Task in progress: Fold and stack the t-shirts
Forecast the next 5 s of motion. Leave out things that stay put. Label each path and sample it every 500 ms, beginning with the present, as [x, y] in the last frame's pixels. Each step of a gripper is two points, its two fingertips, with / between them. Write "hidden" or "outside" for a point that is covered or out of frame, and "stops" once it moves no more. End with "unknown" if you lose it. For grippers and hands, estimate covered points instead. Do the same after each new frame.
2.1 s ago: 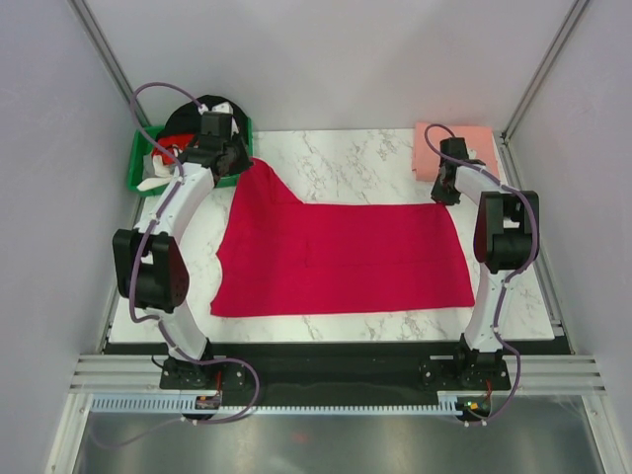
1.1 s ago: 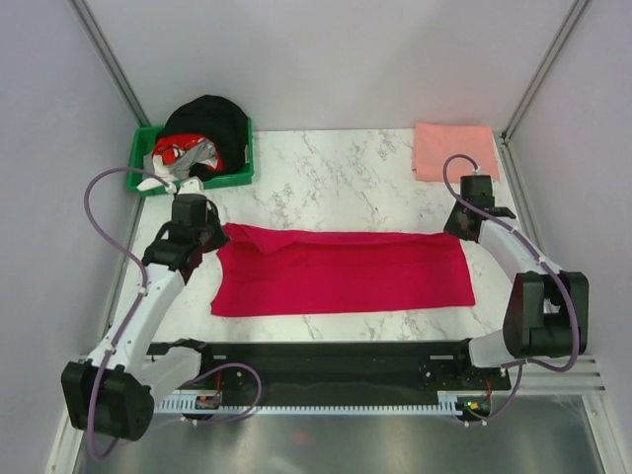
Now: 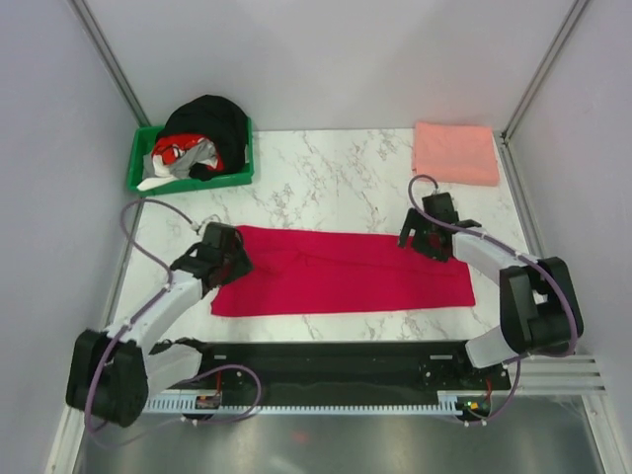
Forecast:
crimson t-shirt: [341, 271] [335, 272] [325, 274] [325, 273] [325, 263] [326, 225] stops
robot's left gripper: [234, 274]/[251, 266] [273, 238]/[287, 232] [311, 171]/[335, 163] [252, 202]/[282, 194] [237, 268]/[264, 263] [247, 278]/[273, 275] [266, 301]/[288, 299] [284, 330]/[301, 328] [286, 327]/[303, 323] [297, 321]/[298, 321] [296, 322]/[296, 322]
robot's right gripper: [400, 245]/[428, 255] [361, 265]/[389, 274] [307, 287]/[341, 290] [325, 245]/[356, 248] [314, 202]/[341, 208] [315, 169]/[339, 181] [332, 177]/[361, 185] [382, 303]/[405, 307] [361, 302]/[381, 305] [369, 309]/[371, 309] [373, 319]/[373, 319]

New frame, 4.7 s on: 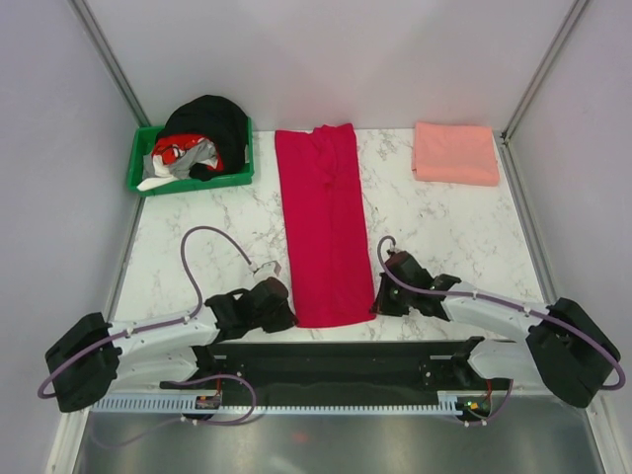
crimson t-shirt: [326, 225] [326, 222] [325, 206] [325, 200] [325, 198] [325, 198] [325, 198] [325, 198] [325, 198] [329, 211] [333, 233]
robot's left gripper: [296, 320]/[296, 320] [299, 303]/[299, 303] [281, 234]/[281, 234] [286, 207]/[286, 207] [272, 194]/[296, 185] [266, 208]/[293, 200] [265, 274]/[289, 267] [275, 264]/[294, 257] [293, 257]/[294, 257] [301, 268]/[301, 268] [299, 292]/[299, 292]
robot's right gripper: [371, 312]/[371, 312] [371, 301]/[371, 301] [371, 223]/[371, 223] [364, 201]/[364, 201] [346, 180]/[371, 183] [356, 221]/[381, 224] [360, 253]/[380, 256] [362, 246]/[373, 248] [365, 248]/[366, 248] [374, 263]/[374, 263] [392, 277]/[392, 277]

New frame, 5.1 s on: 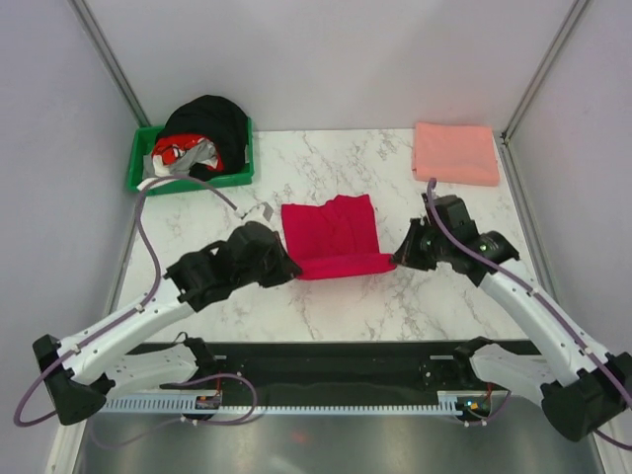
crimson t-shirt: [334, 239] [334, 239] [331, 232] [328, 225] [328, 225] [328, 225] [328, 225] [328, 225] [355, 215] [418, 174] [447, 146]
robot's left gripper: [299, 269]/[299, 269] [284, 229]/[284, 229] [286, 209]/[286, 209] [265, 194]/[290, 180] [254, 214]/[282, 201] [236, 251]/[264, 243] [228, 265]/[257, 261] [222, 261]/[251, 257] [218, 260]/[246, 255] stops
robot's right gripper: [392, 260]/[392, 260] [377, 215]/[377, 215] [369, 200]/[369, 200] [360, 184]/[387, 191] [357, 246]/[384, 253] [358, 238]/[387, 242] [353, 190]/[380, 193] [349, 197]/[356, 198] [374, 197]/[374, 197] [437, 130]/[437, 130] [460, 110]/[460, 110]

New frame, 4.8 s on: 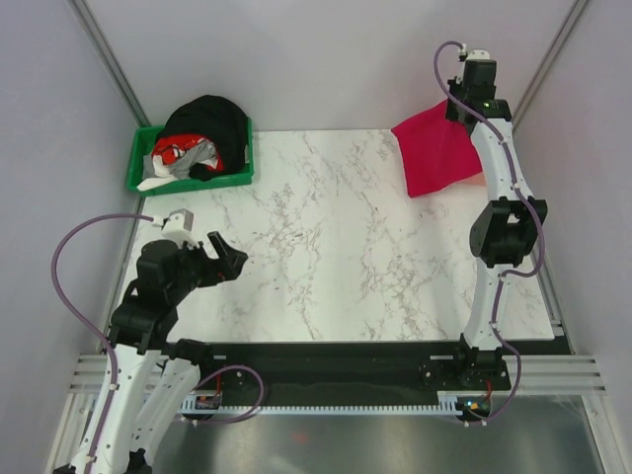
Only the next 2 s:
crimson t-shirt: [442, 147] [455, 145] [453, 154] stops
robot's right gripper: [455, 110]/[455, 110] [479, 109]/[479, 109] [465, 135]/[490, 146] [512, 79]/[539, 101] [362, 219]/[393, 224]

